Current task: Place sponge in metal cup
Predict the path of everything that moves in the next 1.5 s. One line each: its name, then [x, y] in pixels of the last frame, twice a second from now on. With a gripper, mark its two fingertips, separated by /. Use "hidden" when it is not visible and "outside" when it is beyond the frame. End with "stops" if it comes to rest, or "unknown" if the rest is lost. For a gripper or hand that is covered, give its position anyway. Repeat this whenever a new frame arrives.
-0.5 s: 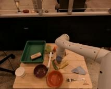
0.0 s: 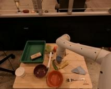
robot's right gripper: [62, 59]/[56, 57] [65, 60]/[54, 56] [65, 60]/[55, 56] [66, 59]/[55, 55]

